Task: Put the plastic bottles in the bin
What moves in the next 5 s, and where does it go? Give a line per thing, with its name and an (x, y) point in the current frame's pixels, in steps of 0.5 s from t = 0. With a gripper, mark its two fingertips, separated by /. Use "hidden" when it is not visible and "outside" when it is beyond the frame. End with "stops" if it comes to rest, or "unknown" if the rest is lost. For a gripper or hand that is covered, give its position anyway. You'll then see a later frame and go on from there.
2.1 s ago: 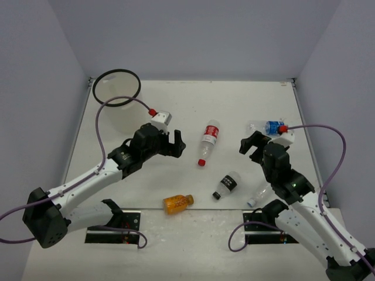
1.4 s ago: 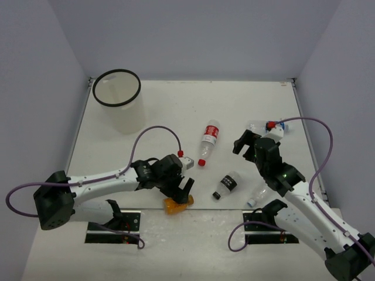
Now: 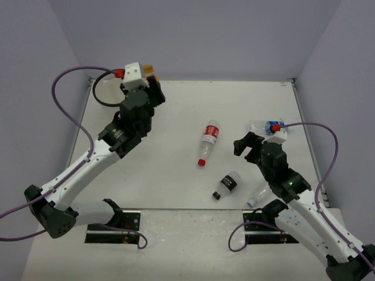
orange bottle: (151, 80) (111, 77) (125, 102) hidden (125, 102) (125, 102) (125, 102) (125, 102) (128, 102) hidden hidden
red-label bottle: (209, 142) (209, 142) (209, 142) (209, 142) (209, 142) (208, 139) (190, 112) (98, 30) hidden (125, 97) (125, 97)
robot's left gripper: (142, 86)/(157, 82) (98, 76)/(112, 69) (103, 69)/(125, 61) (160, 89)/(181, 91) (195, 131)/(211, 136) (204, 136)/(214, 140) (193, 106)/(199, 108) (97, 34)/(104, 30) (92, 69)/(112, 58) (97, 51)/(120, 41) (148, 84)/(170, 86)
robot's right gripper: (235, 142)/(254, 147) (232, 142)/(251, 147) (231, 142)/(251, 147) (231, 138)/(250, 144) (232, 135)/(251, 142) (233, 136)/(252, 143) (235, 138)/(254, 146) (235, 139)/(255, 146) (237, 141)/(256, 148) (226, 162)/(245, 167) (221, 179)/(240, 185)

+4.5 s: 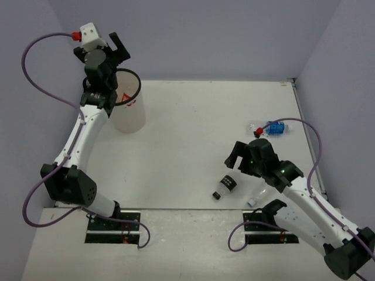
black-label bottle: (227, 185) (227, 185) (225, 175) (218, 153) (213, 135) (195, 113) (166, 80) (125, 56) hidden hidden hidden
robot's left gripper: (97, 51)/(120, 41) (148, 84)/(170, 86) (164, 113)/(183, 119) (200, 140)/(206, 156) (207, 136)/(213, 148) (207, 136)/(210, 141) (160, 87)/(167, 88) (111, 76)/(118, 73) (107, 80)/(128, 72) (125, 86)/(146, 83) (154, 117)/(172, 122)
robot's right gripper: (226, 162)/(245, 167) (221, 179)/(240, 185) (218, 170)/(230, 176) (213, 124)/(223, 129) (206, 124)/(216, 128) (204, 119)/(221, 126) (231, 110)/(250, 119) (235, 131)/(255, 139) (240, 133)/(259, 142) (261, 129)/(277, 144) (275, 113)/(288, 129)

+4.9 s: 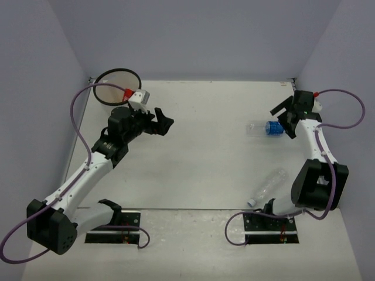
blue-label bottle: (268, 128) (268, 128) (268, 128) (268, 128) (268, 128) (266, 123) (254, 116) (219, 124) (202, 132) (199, 134) (187, 120)
robot's left gripper: (155, 115)/(173, 120) (150, 115)/(169, 120) (150, 116)/(169, 121) (148, 115)/(167, 121) (147, 115)/(166, 120) (143, 113)/(163, 119) (149, 116)/(167, 120) (173, 108)/(186, 110) (191, 109)/(203, 114) (202, 110)/(207, 113) (189, 95)/(194, 97)
robot's right gripper: (274, 115)/(287, 131) (275, 113)/(287, 129) (269, 113)/(280, 130) (263, 118)/(273, 134) (263, 122)/(270, 134) (264, 124)/(269, 130) (246, 118)/(253, 120) (212, 134)/(217, 130) (202, 141)/(206, 137) (200, 142)/(204, 137) (203, 140)/(217, 131)

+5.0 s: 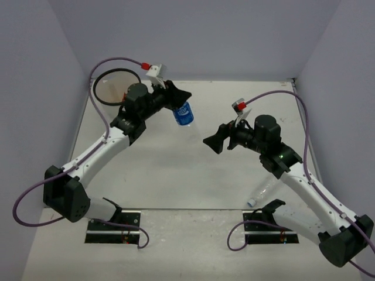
blue-label bottle: (186, 119) (126, 71) (114, 83) (117, 93) stops
clear unlabelled bottle: (268, 186) (268, 186) (268, 186) (268, 186) (268, 186) (268, 186) (268, 186) (263, 182) (256, 178) (251, 171) (241, 159)
robot's left gripper: (185, 92)/(190, 93) (100, 34)/(108, 31) (92, 62)/(98, 58) (95, 80)/(114, 71) (89, 71)/(109, 61) (126, 76)/(146, 71) (141, 106)/(160, 103) (142, 108)/(161, 105) (146, 110)/(164, 107) (151, 112)/(169, 109) (170, 113)/(184, 116)
robot's right gripper: (204, 140)/(218, 130) (216, 139)/(234, 132) (224, 139)/(243, 137) (228, 145)/(247, 145) (241, 152)/(260, 158) (261, 166)/(279, 181) (264, 164)/(279, 180) (259, 164)/(273, 180) (257, 166)/(266, 176) (253, 157)/(261, 164) (238, 144)/(246, 147)

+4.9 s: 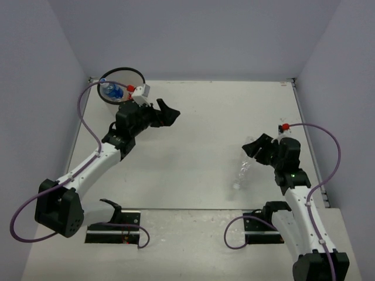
clear unlabelled bottle: (244, 162) (228, 149) (218, 138) (208, 136) (204, 133) (191, 122) (154, 93) (118, 65) (113, 70) (118, 85) (120, 90)
robot's left gripper: (163, 112)/(179, 112) (202, 131)/(208, 144) (213, 139)/(216, 152) (216, 142)/(220, 152) (215, 142)/(219, 149) (195, 124)/(204, 129) (131, 66)/(145, 64) (110, 64)/(123, 61) (111, 76)/(126, 73) (105, 77)/(127, 72) (102, 68)/(125, 63)
robot's right gripper: (244, 146)/(252, 151) (220, 134)/(227, 134) (214, 122)/(219, 121) (201, 122)/(206, 121) (205, 120)/(214, 119) (233, 101)/(250, 111) (237, 116)/(255, 127) (241, 123)/(259, 133) (243, 125)/(261, 136) (243, 128)/(261, 139) (242, 129)/(260, 140)

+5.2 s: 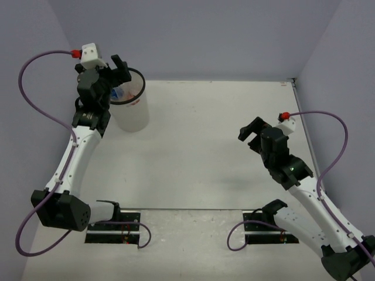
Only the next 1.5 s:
robot's left gripper: (102, 68)/(125, 63) (111, 109)/(131, 104) (119, 126)/(138, 121) (118, 126)/(138, 121)
robot's right gripper: (242, 129)/(260, 140) (243, 135)/(261, 145) (242, 138)/(260, 147) (237, 137)/(254, 143)

